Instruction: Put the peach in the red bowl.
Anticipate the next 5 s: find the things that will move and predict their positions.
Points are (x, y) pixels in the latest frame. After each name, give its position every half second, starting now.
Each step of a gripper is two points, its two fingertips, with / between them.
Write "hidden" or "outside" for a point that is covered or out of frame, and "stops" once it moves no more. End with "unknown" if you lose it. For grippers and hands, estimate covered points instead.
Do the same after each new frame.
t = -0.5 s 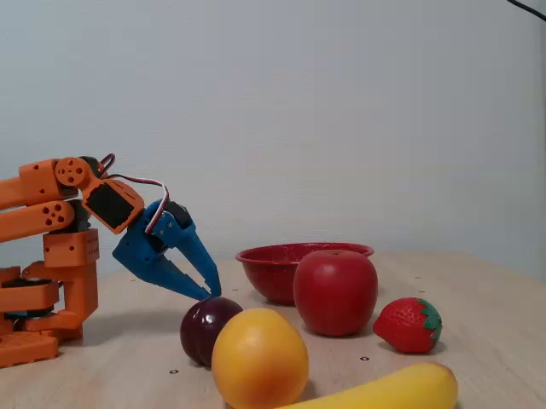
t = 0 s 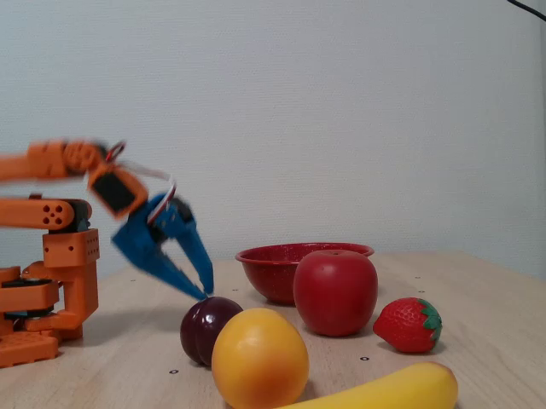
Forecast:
yellow-orange peach: (260, 360) (260, 360) (260, 360) (260, 360) (262, 360) (263, 360) (328, 121) (301, 147) (304, 256) (304, 264) (304, 270)
blue two-finger gripper: (205, 299)/(210, 294) (193, 304)/(240, 295) (182, 308)/(270, 297) (178, 334)/(291, 322) (194, 362)/(308, 348) (211, 389)/(325, 374) (298, 162)/(381, 112) (284, 175)/(330, 140) (279, 270)/(335, 256) (278, 214)/(307, 204) (269, 184)/(276, 179)

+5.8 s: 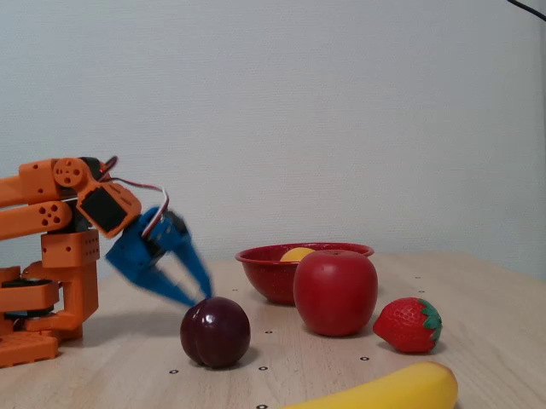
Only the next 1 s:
blue two-finger gripper: (195, 305)/(210, 298) (207, 302)/(216, 297) (207, 302)/(216, 297)

